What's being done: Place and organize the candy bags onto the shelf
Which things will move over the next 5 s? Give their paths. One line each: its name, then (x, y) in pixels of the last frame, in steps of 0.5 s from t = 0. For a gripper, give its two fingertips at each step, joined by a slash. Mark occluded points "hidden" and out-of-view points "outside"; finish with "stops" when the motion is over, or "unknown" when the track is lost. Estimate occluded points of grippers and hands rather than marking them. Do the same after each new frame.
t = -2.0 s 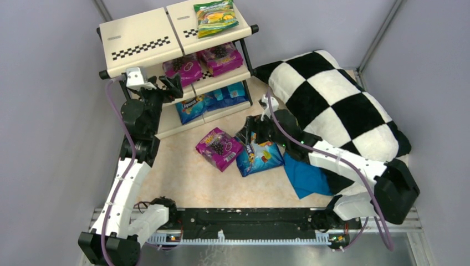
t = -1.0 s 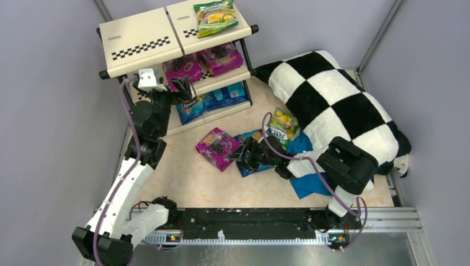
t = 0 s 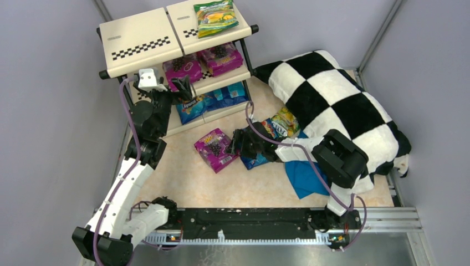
purple candy bag: (217, 150) (215, 150) (214, 150) (212, 150) (210, 150) (208, 149) (205, 151) (194, 153) (182, 146) (200, 155) (208, 159)
robot's left gripper: (163, 77)/(187, 75) (164, 77)/(188, 75) (165, 78)/(188, 76) (165, 78)/(188, 76) (165, 78)/(188, 76) (165, 78)/(188, 76) (162, 78)/(185, 75) (156, 77)/(181, 75) (148, 78)/(173, 74) (161, 78)/(185, 76) (175, 104)/(196, 102)
robot's right gripper: (226, 152)/(238, 154) (227, 151)/(239, 156) (225, 153)/(235, 162) (222, 151)/(230, 159) (219, 150)/(225, 156) (220, 152)/(221, 153) (218, 153)/(218, 153) (202, 150)/(202, 150) (186, 140)/(186, 140) (215, 158)/(215, 158) (216, 163)/(229, 162)

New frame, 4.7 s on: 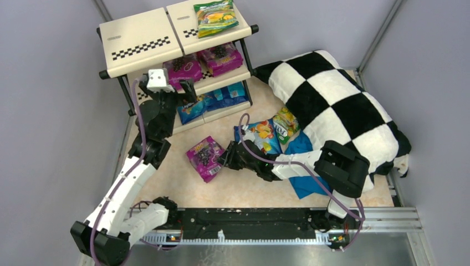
purple candy bag: (206, 159) (208, 159) (209, 159) (209, 158) (203, 154) (206, 153) (228, 157) (218, 152) (214, 149) (211, 146) (210, 145)
robot's left gripper: (166, 79)/(191, 78) (185, 130)/(203, 127) (200, 175)/(212, 167) (206, 180)/(211, 176) (203, 172)/(203, 172) (201, 165)/(201, 165) (218, 169)/(218, 169) (193, 164)/(206, 153) (211, 187)/(222, 170) (216, 172)/(219, 155) (203, 168)/(203, 156)
robot's right gripper: (216, 160)/(221, 161) (216, 162)/(229, 161) (225, 162)/(237, 161) (219, 163)/(232, 163) (220, 166)/(233, 167) (216, 159)/(231, 157) (237, 151)/(252, 148) (242, 155)/(256, 152) (245, 155)/(258, 151) stops

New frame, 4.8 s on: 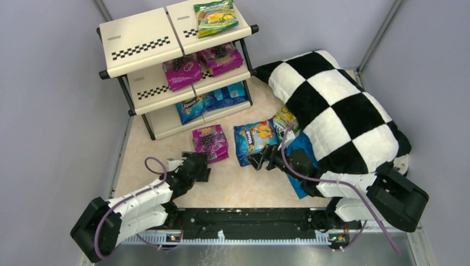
purple candy bag: (210, 144) (209, 145) (209, 146) (206, 145) (200, 149) (185, 135) (155, 108) (151, 101) (148, 96) (146, 91) (146, 87)
robot's left gripper: (208, 168)/(208, 153) (199, 168)/(199, 155) (210, 164)/(210, 148) (210, 157)/(210, 151) (202, 154)/(202, 154) (188, 138)/(188, 138) (161, 111)/(161, 111) (153, 98)/(153, 98) (155, 95)/(155, 95) (146, 94)/(146, 94) (146, 90)/(146, 90)

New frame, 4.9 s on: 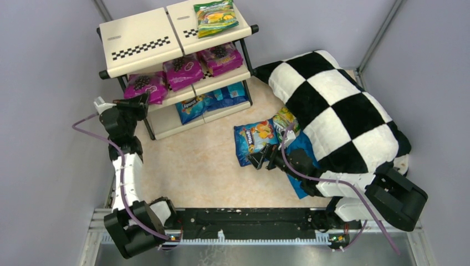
blue candy bag: (257, 142) (257, 142) (257, 142) (257, 142) (257, 142) (258, 142) (257, 142) (247, 140) (239, 138) stops
robot's left gripper: (147, 92)/(147, 92) (150, 86)/(150, 86) (153, 85)/(153, 84) (154, 88)/(153, 80) (160, 111)/(165, 100) (201, 153)/(210, 147) (201, 145)/(214, 143) (201, 146)/(214, 144) (196, 143)/(210, 142) (221, 161)/(237, 163) (223, 151)/(241, 154)
robot's right gripper: (247, 154)/(260, 151) (247, 155)/(260, 152) (247, 155)/(260, 152) (247, 155)/(260, 153) (247, 155)/(260, 153) (248, 153)/(262, 152) (267, 142)/(285, 142) (237, 160)/(252, 159) (234, 167)/(250, 165) (258, 158)/(273, 159) (257, 151)/(268, 157)

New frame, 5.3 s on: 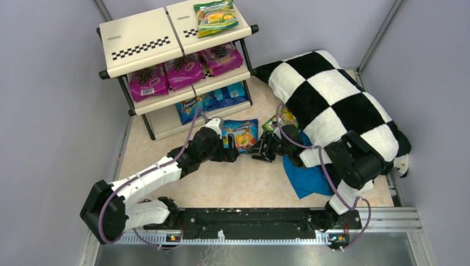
blue candy bag: (239, 137) (239, 137) (240, 137) (244, 138) (253, 138) (256, 139) (258, 138) (257, 140) (258, 142) (260, 144) (261, 146)
robot's left gripper: (220, 151)/(239, 153) (225, 158)/(241, 160) (230, 151)/(247, 153) (227, 155)/(244, 158) (230, 148)/(249, 156) (237, 144)/(253, 157) (245, 143)/(250, 147) (246, 148)/(251, 150) (254, 148)/(269, 154) (234, 152)/(251, 155) (242, 161)/(246, 160)
robot's right gripper: (246, 152)/(252, 156) (251, 156)/(251, 156) (249, 151)/(260, 154) (251, 153)/(252, 153) (255, 148)/(255, 148) (258, 149)/(258, 149) (259, 140)/(260, 140) (259, 138)/(270, 147) (258, 139)/(269, 149) (259, 139)/(269, 149) (265, 143)/(274, 153)

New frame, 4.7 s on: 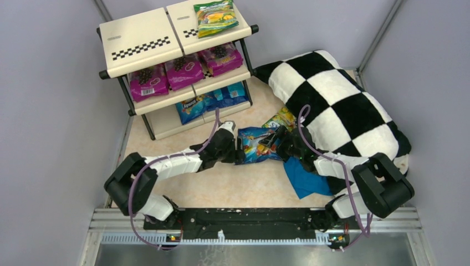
blue candy bag: (259, 145) (261, 147) (258, 148) (255, 146) (253, 146) (250, 146) (244, 147) (231, 148) (205, 145) (190, 138) (178, 128)
robot's left gripper: (231, 156)/(245, 156) (244, 163)/(247, 163) (247, 167)/(249, 167) (241, 167)/(247, 166) (244, 166)/(245, 165) (239, 165)/(240, 165) (227, 124)/(238, 125) (218, 81)/(233, 86) (186, 86)/(204, 91) (179, 89)/(197, 92) (171, 90)/(190, 92)
robot's right gripper: (260, 142)/(270, 151) (268, 141)/(277, 152) (264, 145)/(272, 154) (260, 146)/(268, 154) (260, 144)/(267, 152) (255, 146)/(260, 151) (254, 147)/(256, 149) (236, 147)/(238, 148) (209, 144)/(211, 144) (189, 137)/(191, 137) (177, 123)/(179, 123)

